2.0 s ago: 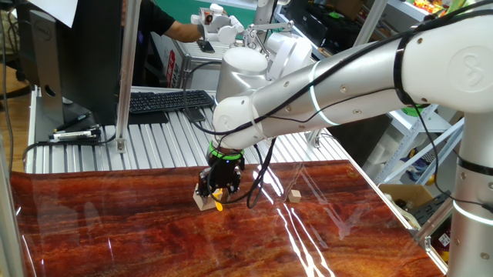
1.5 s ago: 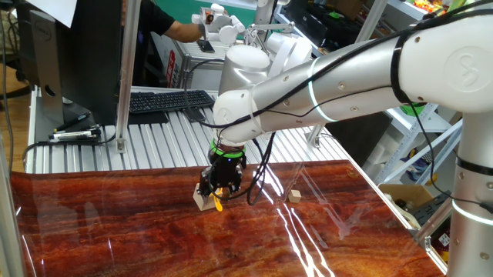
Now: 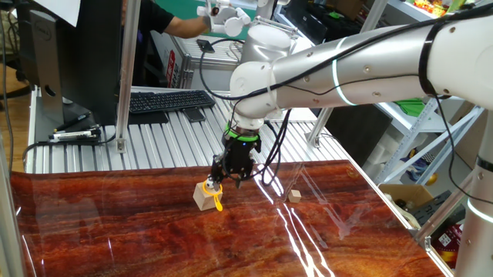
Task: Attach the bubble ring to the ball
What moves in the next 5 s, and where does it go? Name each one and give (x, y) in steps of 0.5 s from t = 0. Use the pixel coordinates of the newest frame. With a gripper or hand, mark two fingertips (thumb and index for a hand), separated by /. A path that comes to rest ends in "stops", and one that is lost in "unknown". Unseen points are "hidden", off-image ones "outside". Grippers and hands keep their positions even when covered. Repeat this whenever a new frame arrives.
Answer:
human hand on the right: (214, 17)/(220, 22) (216, 15)/(222, 20) (220, 13)/(226, 18) (222, 14)/(227, 18) (223, 14)/(229, 19) (219, 18)/(225, 22) (212, 23)/(218, 28) (208, 29)/(214, 33) (209, 36)/(213, 41) (212, 40)/(216, 45) (216, 40)/(220, 46)
gripper: (215, 191)/(233, 189) (222, 186)/(240, 183) (232, 179)/(248, 176) (238, 178)/(253, 174) (238, 178)/(253, 174) (242, 178)/(249, 176) (245, 177)/(245, 177) (245, 177)/(245, 177) (245, 177)/(245, 177) (244, 176)/(244, 176) (252, 179)/(252, 179)

